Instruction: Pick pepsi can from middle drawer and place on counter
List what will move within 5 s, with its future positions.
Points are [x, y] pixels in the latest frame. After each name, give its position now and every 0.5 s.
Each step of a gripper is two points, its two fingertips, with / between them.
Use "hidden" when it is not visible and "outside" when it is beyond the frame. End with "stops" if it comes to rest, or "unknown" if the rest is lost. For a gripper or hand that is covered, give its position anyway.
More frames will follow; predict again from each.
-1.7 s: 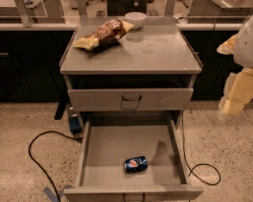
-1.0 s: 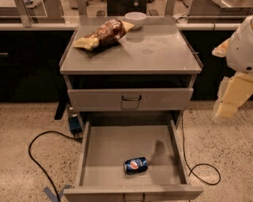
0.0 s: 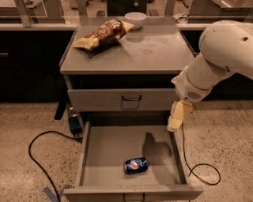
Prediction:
robot gripper: [171, 129]/[172, 81] [167, 131]/[169, 83] [158, 140]/[160, 95] [148, 150]/[151, 107] [144, 156]/[147, 115] [140, 167]/[144, 127] [137, 175]/[142, 137] [135, 178]/[140, 142] [133, 177]/[139, 142] [132, 178]/[138, 143] [132, 181]/[138, 147]

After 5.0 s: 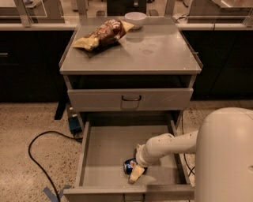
blue Pepsi can: [136, 165] [136, 165] [135, 165] [135, 166] [139, 155] [145, 139] [149, 127] [151, 119] [149, 101] [145, 78] [141, 55]
robot gripper: [132, 181]/[138, 147] [132, 180]/[137, 150] [133, 176]/[137, 153] [134, 172]/[137, 154] [138, 159]/[141, 145] [144, 144]/[147, 129] [148, 132]/[151, 118] [150, 124]/[152, 109] [148, 106]/[150, 91] [145, 84]/[146, 67] [142, 61]/[142, 43]

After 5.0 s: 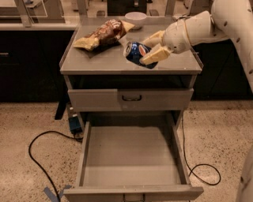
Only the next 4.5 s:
blue Pepsi can: [141, 55] [143, 49] [144, 43] [147, 36] [157, 28] [157, 29] [156, 37] [154, 45] stops
robot gripper: [142, 61]/[142, 43] [142, 55]/[143, 37] [143, 50]/[144, 31] [146, 43]/[148, 25] [153, 34]/[157, 19] [153, 34]/[158, 19] [153, 41]/[158, 28] [152, 49]/[158, 37] stops

